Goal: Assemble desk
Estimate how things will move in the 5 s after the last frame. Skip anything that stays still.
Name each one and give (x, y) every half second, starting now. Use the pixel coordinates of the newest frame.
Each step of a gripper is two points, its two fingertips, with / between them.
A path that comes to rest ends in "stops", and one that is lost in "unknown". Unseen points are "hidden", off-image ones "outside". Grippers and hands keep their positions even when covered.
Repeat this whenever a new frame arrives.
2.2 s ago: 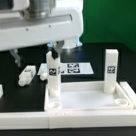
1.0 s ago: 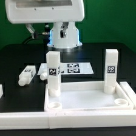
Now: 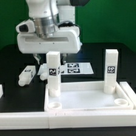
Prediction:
white desk leg: (52, 71) (52, 71) (52, 72) (57, 71) (65, 67) (59, 66) (54, 68) (52, 71) (49, 73) (48, 74) (48, 75)
gripper: (43, 63)/(61, 63) (41, 66)/(58, 66) (47, 71)/(63, 73) (53, 72)/(61, 72) (62, 68)/(69, 66) (55, 69)/(59, 65) (55, 70)/(56, 66) (57, 71)/(54, 68) (55, 73)/(48, 70) (52, 74)/(46, 71) (53, 76)/(45, 72)

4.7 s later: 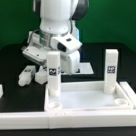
gripper: (52, 76)/(46, 72) (54, 77)/(44, 71) (51, 63)/(43, 53) (45, 63)/(44, 53) (30, 60)/(39, 50) (18, 60)/(36, 54) (17, 60)/(36, 58) (19, 59)/(35, 59) (24, 58)/(38, 60) (30, 60)/(45, 62) (34, 63)/(48, 67)

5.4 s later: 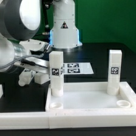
white desk leg: (48, 75) (48, 75) (48, 75) (48, 75) (48, 75) (48, 75) (49, 75) (49, 74) (52, 73) stops
gripper: (34, 64)/(48, 68) (33, 64)/(47, 70) (31, 64)/(44, 71) (26, 65)/(41, 70) (22, 63)/(37, 69) (25, 68)/(39, 75) (29, 70)/(43, 77) (31, 70)/(42, 76) (37, 72)/(37, 72) (32, 68)/(32, 68) (23, 59)/(35, 58)

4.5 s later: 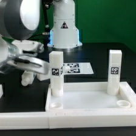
white desk leg: (29, 75) (29, 75) (29, 75) (29, 75) (29, 75) (26, 74) (18, 71) (14, 71) (13, 71) (13, 71) (14, 67)
gripper: (32, 68)/(32, 68) (23, 59)/(35, 58) (14, 66)/(32, 62) (10, 71)/(29, 69) (17, 78)/(35, 76) (19, 78)/(32, 77) (13, 77)/(22, 74) (14, 74)/(21, 70) (14, 73)/(21, 69) (14, 73)/(21, 69) (25, 66)/(26, 62)

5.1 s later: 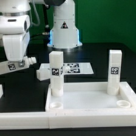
white desk leg: (14, 66) (14, 66) (15, 68) (18, 70) (22, 72) (23, 75) stops
gripper: (22, 65)/(23, 62) (24, 65)/(21, 62) (22, 64)/(17, 62) (23, 64)/(16, 62) (30, 68)/(22, 67) (30, 68)/(18, 67) (25, 65)/(10, 58) (22, 65)/(9, 57) (9, 68)/(13, 57) (8, 69)/(17, 58) (3, 71)/(22, 64)

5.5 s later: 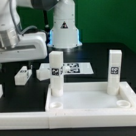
white desk leg: (23, 75) (23, 75) (23, 75) (23, 75) (23, 75) (24, 75) (24, 70) (22, 63) (21, 56) (46, 52) (57, 54)
gripper: (5, 70)/(26, 68) (10, 73)/(31, 71) (9, 76)/(29, 73) (10, 74)/(29, 74) (13, 76)/(31, 77) (18, 77)/(28, 78) (16, 69)/(24, 68) (12, 68)/(22, 67) (12, 50)/(24, 48) (41, 36)/(54, 36) (50, 38)/(63, 38)

